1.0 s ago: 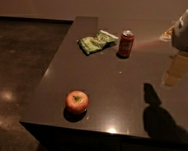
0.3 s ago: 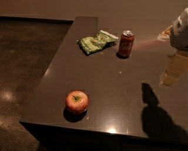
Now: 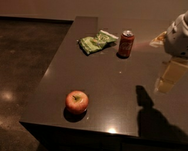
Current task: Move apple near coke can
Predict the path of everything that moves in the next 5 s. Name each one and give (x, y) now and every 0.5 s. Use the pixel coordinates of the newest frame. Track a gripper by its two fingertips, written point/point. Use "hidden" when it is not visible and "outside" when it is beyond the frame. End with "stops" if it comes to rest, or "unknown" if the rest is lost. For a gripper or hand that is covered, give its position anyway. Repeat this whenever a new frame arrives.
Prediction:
red apple: (77, 102) (77, 102) (77, 102) (77, 102) (77, 102) (77, 102) (77, 102) (77, 102) (84, 91) (101, 73) (115, 63)
robot gripper: (159, 91)/(150, 44) (143, 107)/(134, 56) (119, 123)/(116, 68) (104, 128)/(105, 73) (88, 132)/(94, 78) (77, 133)/(85, 83) (74, 125)/(81, 86) (72, 118)/(77, 89) (78, 105)/(82, 80) (94, 85)/(99, 63) (109, 73)/(114, 55)

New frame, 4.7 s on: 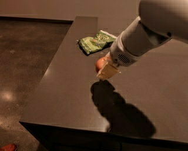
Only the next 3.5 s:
red apple: (106, 67) (120, 62) (131, 59) (139, 58) (142, 56) (139, 57) (135, 58) (133, 59)
robot gripper: (100, 78)/(105, 58) (114, 71)/(119, 53) (125, 68)/(130, 51) (132, 66)/(138, 50) (135, 63)/(141, 49) (132, 64)/(138, 50) (128, 65)/(134, 51) (126, 66)/(132, 52)

